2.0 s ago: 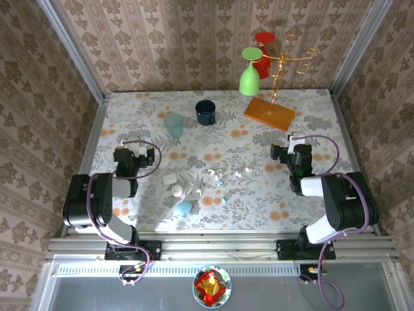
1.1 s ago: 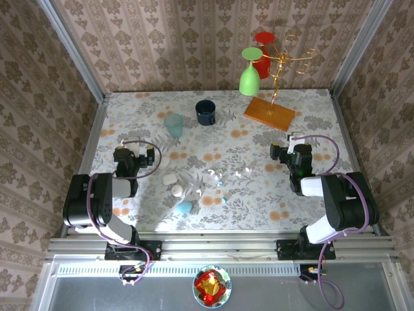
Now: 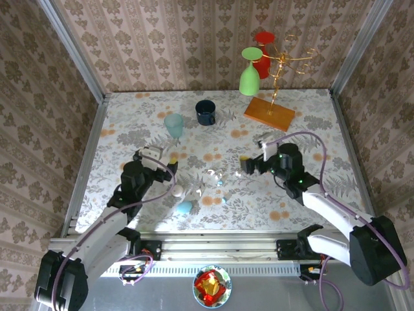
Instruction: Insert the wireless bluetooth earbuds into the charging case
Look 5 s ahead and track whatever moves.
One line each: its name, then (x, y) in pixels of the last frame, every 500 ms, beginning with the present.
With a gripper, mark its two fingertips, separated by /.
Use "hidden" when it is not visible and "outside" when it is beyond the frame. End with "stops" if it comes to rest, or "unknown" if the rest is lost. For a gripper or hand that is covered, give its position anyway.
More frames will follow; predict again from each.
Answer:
light blue charging case: (184, 207) (184, 207) (184, 207) (184, 206) (185, 205) (191, 199) (203, 186) (216, 174) (212, 175) stops
robot's left gripper: (150, 150)/(173, 158) (141, 158)/(163, 158) (141, 160)/(161, 159) (141, 160)/(161, 158) (141, 159)/(161, 158) (152, 151)/(173, 157) (192, 162)/(203, 184) (207, 171)/(210, 189) (211, 172)/(213, 186) stops
robot's right gripper: (241, 156)/(260, 145) (202, 204)/(203, 179) (190, 213)/(187, 195) (191, 213)/(188, 200) (188, 210)/(187, 202) (198, 191)/(198, 183) (220, 173)/(222, 164) (220, 180)/(220, 172) (215, 181)/(215, 172) stops

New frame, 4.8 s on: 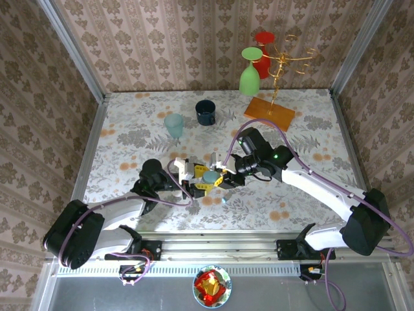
light blue charging case: (211, 176) (211, 176) (211, 176) (211, 176) (212, 175) (212, 175) (213, 174) (213, 172) (213, 170) (208, 165) (199, 155)
robot's left gripper: (212, 173)/(213, 186) (212, 173)/(213, 185) (212, 174)/(213, 184) (211, 173)/(213, 184) (212, 175)/(212, 183) (212, 175)/(212, 182) (212, 175)/(213, 182) (212, 171)/(213, 179) (213, 172)/(214, 179) (208, 167)/(209, 174) (199, 157)/(201, 164)
robot's right gripper: (215, 183)/(215, 174) (215, 182)/(215, 173) (215, 182)/(215, 173) (215, 182)/(215, 173) (215, 182)/(215, 173) (216, 185)/(217, 171) (218, 180)/(219, 165) (219, 172)/(222, 158) (220, 162)/(225, 148) (228, 164)/(243, 142) (237, 162)/(253, 161)

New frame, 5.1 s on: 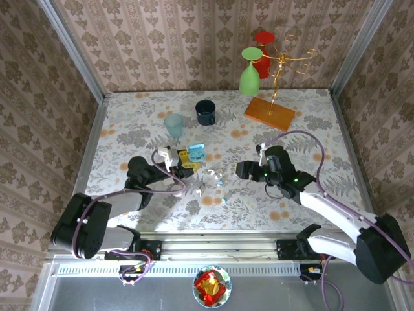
light blue charging case: (197, 153) (196, 153) (195, 154) (192, 152) (187, 149) (182, 147) (177, 144) (166, 138) (162, 136) stops
robot's left gripper: (197, 156)/(199, 162) (196, 155)/(199, 161) (196, 156)/(198, 163) (193, 155)/(196, 161) (189, 152)/(192, 158) (189, 152)/(192, 158) (181, 147)/(186, 153) (164, 140)/(170, 145) stops
robot's right gripper: (237, 167)/(250, 168) (220, 186)/(229, 188) (215, 181)/(223, 183) (212, 174)/(219, 175) (217, 177)/(224, 179) (214, 178)/(221, 180) (216, 179)/(224, 179) (214, 176)/(223, 172) (215, 180)/(223, 176) stops

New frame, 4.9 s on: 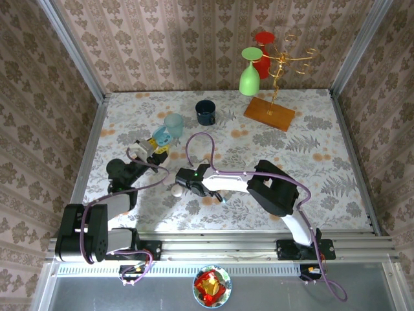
light blue charging case: (162, 136) (163, 137) (169, 141) (193, 149) (201, 153) (209, 158) (211, 158) (206, 153) (196, 149) (191, 146) (191, 146)
light blue earbud: hidden hidden hidden hidden hidden (212, 161) (211, 161) (205, 157) (195, 152) (190, 150) (190, 150)
robot's left gripper: (162, 139)/(168, 144) (163, 140)/(168, 144) (169, 143)/(174, 148) (192, 151)/(195, 158) (209, 159)/(210, 166) (211, 161)/(211, 168) (211, 161)/(211, 168) (209, 157)/(209, 164) (193, 148)/(195, 154) stops
robot's right gripper: (217, 182)/(223, 179) (219, 181)/(222, 179) (221, 179)/(224, 177) (226, 162)/(228, 161) (220, 161)/(221, 160) (215, 161)/(216, 159) (213, 163)/(218, 158) (224, 166)/(232, 160) (228, 191)/(238, 190) (215, 193)/(225, 192) (215, 196)/(223, 194)

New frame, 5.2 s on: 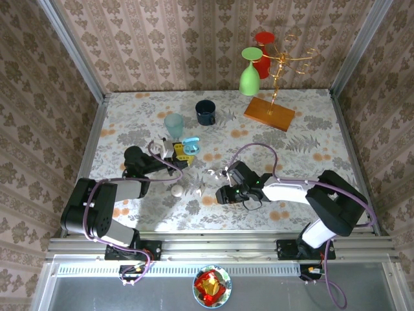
light blue charging case: (191, 146) (191, 146) (191, 147) (191, 147) (191, 147) (200, 150) (210, 155) (214, 157) stops
light blue earbud: (190, 150) (190, 150) (190, 150) (190, 150) (190, 151) (198, 154) (208, 158) hidden hidden hidden (215, 163)
light blue earbud: hidden hidden (223, 204) hidden hidden hidden hidden hidden hidden hidden (219, 162)
robot's left gripper: (191, 149)/(193, 155) (191, 149)/(193, 155) (191, 149)/(193, 156) (191, 149)/(193, 156) (191, 150)/(193, 156) (199, 152)/(202, 159) (210, 157)/(212, 164) (214, 158)/(217, 165) stops
robot's right gripper: (218, 199)/(226, 197) (219, 206)/(227, 205) (220, 199)/(227, 200) (218, 203)/(224, 204) (218, 203)/(222, 203) (221, 186)/(225, 185) (219, 166)/(223, 166) (214, 158)/(217, 158) (211, 159)/(216, 158) (212, 154)/(219, 153) (208, 144)/(216, 143)

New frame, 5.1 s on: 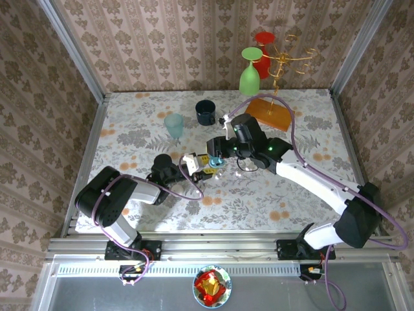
light blue charging case: (217, 159) (217, 155) (217, 149) (219, 142) (222, 143) (235, 146) (228, 145) stops
robot's left gripper: (215, 160)/(218, 167) (215, 158)/(218, 164) (217, 149)/(220, 155) (219, 143)/(222, 149) (219, 140)/(224, 153) (202, 147)/(216, 163) (184, 151)/(204, 164) (163, 153)/(185, 161) (151, 152)/(170, 158) (158, 158)/(171, 164) (161, 162)/(169, 165)
robot's right gripper: (208, 145)/(215, 144) (209, 149)/(216, 148) (221, 143)/(231, 147) (220, 140)/(223, 146) (223, 139)/(224, 142) (239, 142)/(241, 145) (230, 141)/(233, 143) (227, 136)/(236, 143) (227, 139)/(237, 144) (232, 143)/(243, 148) (239, 147)/(250, 151)

